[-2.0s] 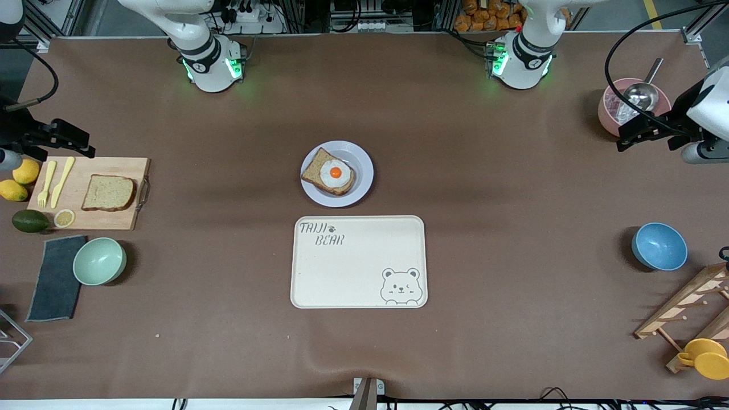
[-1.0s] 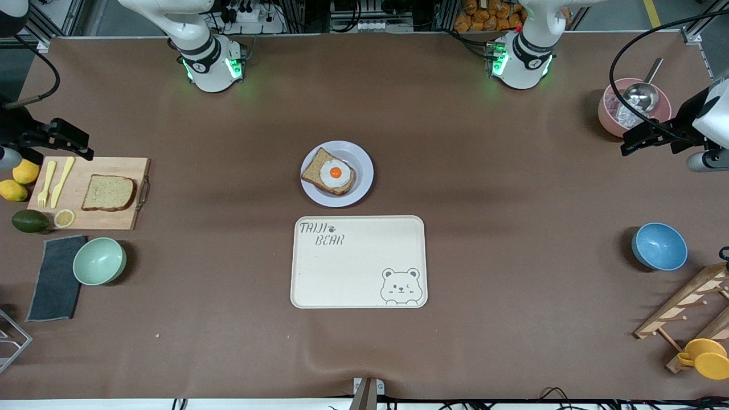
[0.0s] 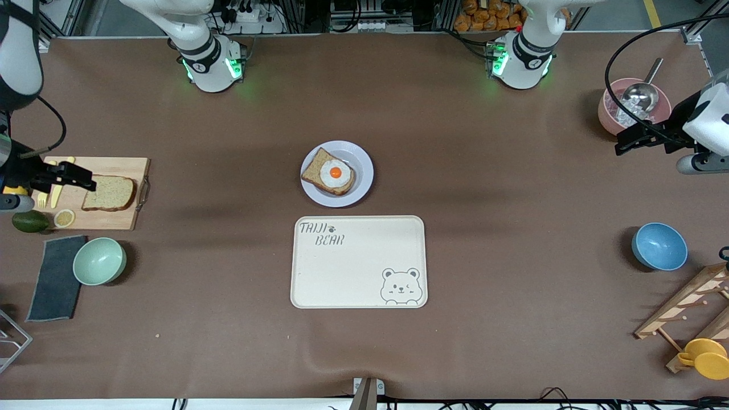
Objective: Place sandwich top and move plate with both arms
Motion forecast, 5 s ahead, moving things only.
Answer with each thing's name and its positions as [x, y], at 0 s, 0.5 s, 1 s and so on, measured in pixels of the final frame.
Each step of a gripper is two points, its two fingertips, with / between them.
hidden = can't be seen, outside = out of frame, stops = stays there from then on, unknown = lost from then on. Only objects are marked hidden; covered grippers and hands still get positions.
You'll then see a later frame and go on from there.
robot's left gripper: [618, 152]/[664, 149] [614, 151]/[659, 150] [610, 152]/[655, 150] [608, 153]/[653, 151] [607, 154]/[652, 153] stops
robot's right gripper: [51, 189]/[93, 187] [50, 189]/[87, 189] [36, 185]/[71, 185] [44, 190]/[76, 191] [66, 195]/[94, 197] [70, 192]/[97, 190] [74, 190]/[101, 189] [88, 189]/[102, 188] [91, 189]/[99, 188] [87, 192]/[88, 192] [77, 194]/[77, 194]

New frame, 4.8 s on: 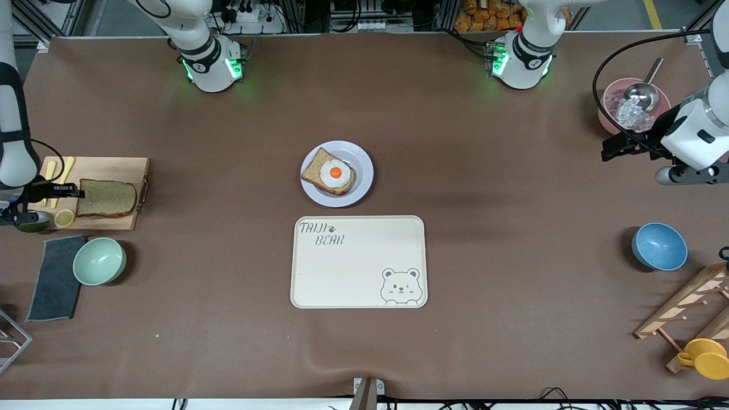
plain bread slice: [107, 198] [112, 204] [153, 205] [229, 197] [275, 186] [306, 176] [320, 169] stops
robot's left gripper: [605, 158]/[649, 156] [604, 158]/[648, 156] [604, 158]/[648, 157] [604, 159]/[648, 157] [592, 165]/[633, 164] [577, 165]/[615, 165] [535, 171]/[562, 169] [488, 175]/[508, 172] [453, 177]/[469, 172] [443, 179]/[457, 175] [427, 175]/[435, 176]
robot's right gripper: [80, 194]/[81, 194] [79, 197]/[80, 197] [125, 200]/[126, 200] [206, 192]/[207, 192] [255, 178]/[255, 178] [288, 169]/[289, 169] [299, 164]/[299, 163] [301, 161]/[302, 161] [304, 159]/[306, 158] [282, 171]/[300, 169] [238, 191]/[259, 189]

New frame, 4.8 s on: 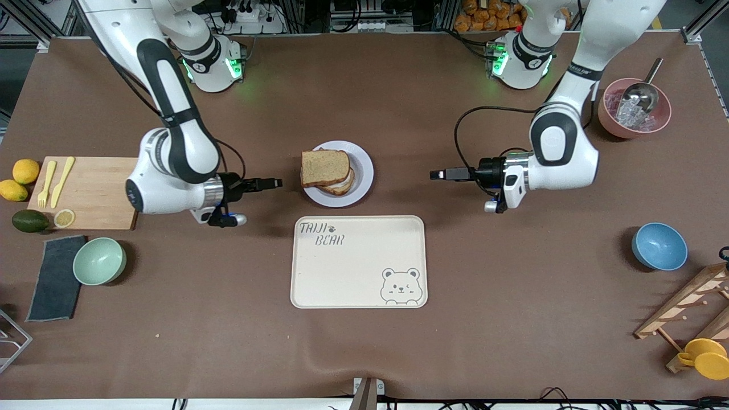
robot's left gripper: [431, 176]/[442, 176] [413, 175]/[419, 175] [394, 172]/[399, 175] [389, 166]/[393, 173] [379, 167]/[383, 174] [368, 166]/[371, 173] [361, 167]/[364, 173] [360, 170]/[361, 173] [361, 172]/[361, 172] [361, 172]/[361, 172] [363, 179]/[363, 180]
robot's right gripper: [259, 184]/[280, 182] [217, 198]/[239, 195] [179, 207]/[205, 200] [120, 202]/[153, 193] [91, 171]/[129, 170] [36, 153]/[81, 157] [35, 144]/[80, 148] [37, 137]/[82, 140] [48, 147]/[94, 148] [49, 147]/[95, 148] [57, 148]/[103, 148]

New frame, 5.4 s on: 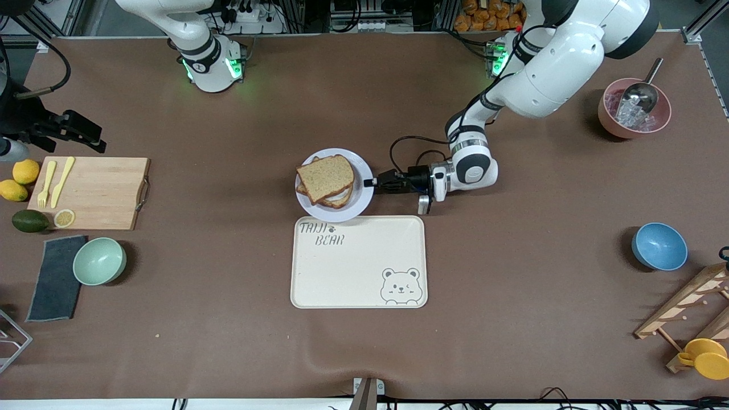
plain bread slice: [326, 178] [346, 198] [367, 219] [381, 235] [380, 242] stops
pale lavender plate: [335, 186] [356, 205] [377, 225] [391, 241] [391, 249] stops
bread slice with fried egg: [326, 183] [346, 203] [367, 224] [381, 240] [382, 246] stops
robot's left gripper: [364, 184]/[364, 184] [383, 198]/[383, 199] [409, 223]/[409, 224] [423, 243]/[423, 243] [421, 250]/[421, 250] [422, 252]/[422, 253] [422, 252]/[424, 256] [434, 252]/[436, 257] [452, 247]/[453, 252] [490, 235]/[494, 241] [542, 214]/[553, 221]

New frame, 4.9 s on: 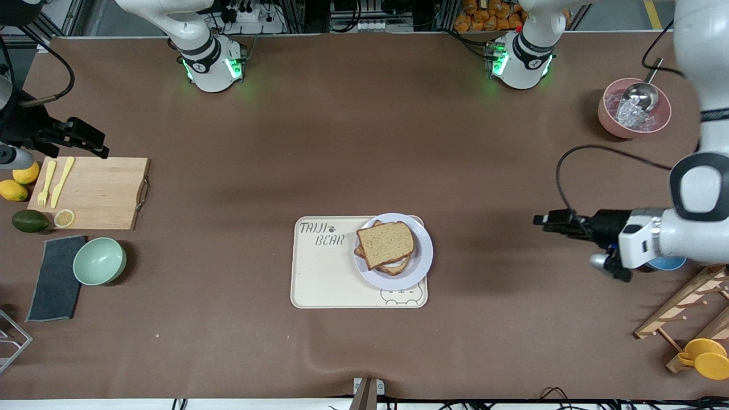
robot's left gripper: [533, 220]/[542, 227] [587, 172]/[608, 178] [601, 116]/[645, 126] [616, 117]/[670, 124] [630, 141]/[680, 146] [626, 135]/[676, 140] [616, 136]/[665, 142] [614, 137]/[663, 141] [608, 143]/[657, 143] [626, 144]/[675, 141] [627, 144]/[676, 141]

